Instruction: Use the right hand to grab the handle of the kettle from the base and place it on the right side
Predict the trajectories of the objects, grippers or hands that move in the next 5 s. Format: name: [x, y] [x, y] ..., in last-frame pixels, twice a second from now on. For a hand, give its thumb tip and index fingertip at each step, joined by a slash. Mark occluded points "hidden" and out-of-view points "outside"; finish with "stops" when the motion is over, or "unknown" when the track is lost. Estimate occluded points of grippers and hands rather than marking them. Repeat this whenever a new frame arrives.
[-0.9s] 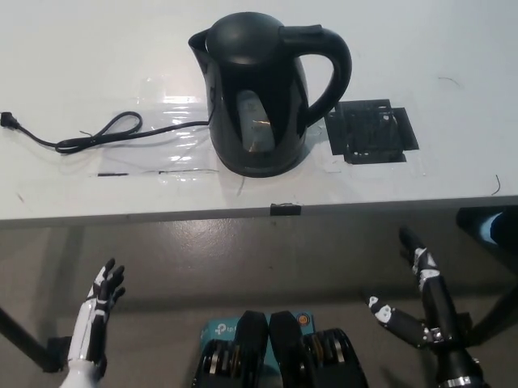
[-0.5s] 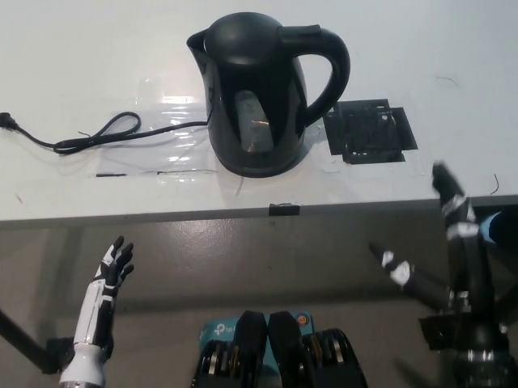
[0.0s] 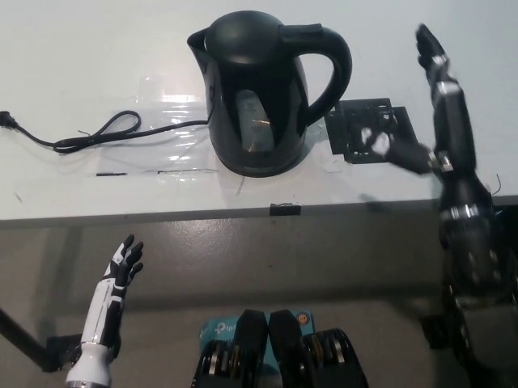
black electric kettle: [264, 92] [264, 92] [264, 92] [264, 92] [266, 86] [261, 81] [306, 44] [367, 34] [400, 70] [383, 95] [366, 92]
left robot hand: [124, 262]/[132, 235] [125, 266]/[134, 238] [125, 265]/[133, 238] [125, 265]/[132, 238] [124, 265]/[131, 238] [120, 265]/[129, 238] [117, 267]/[127, 238] [114, 268]/[124, 239] [110, 274]/[121, 244] [106, 290]/[121, 262] [106, 291]/[121, 263]
right robot hand: [359, 132]/[422, 25] [317, 87]/[372, 3] [309, 89]/[359, 13] [303, 54]/[362, 0] [326, 53]/[336, 15] [321, 37]/[332, 6] [366, 12]/[377, 1] [429, 1]/[445, 0] [462, 25]/[483, 9] [444, 68]/[465, 54] [395, 148]/[454, 99]

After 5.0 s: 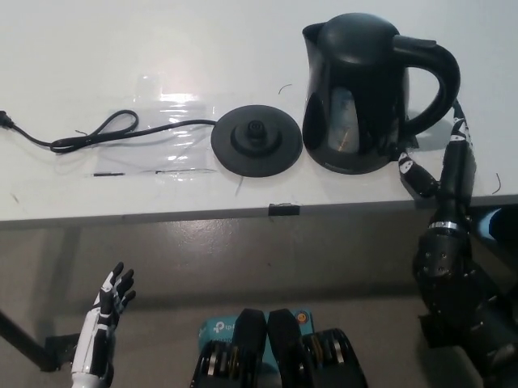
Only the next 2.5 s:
left robot hand: [106, 291]/[121, 263] [107, 291]/[123, 263] [109, 267]/[125, 240] [104, 240]/[122, 213] [101, 238]/[119, 209] [98, 266]/[115, 238]
right robot hand: [395, 148]/[454, 99] [391, 149]/[453, 94] [423, 126]/[499, 64] [428, 176]/[512, 95] [379, 259]/[444, 173] [365, 302]/[415, 214]

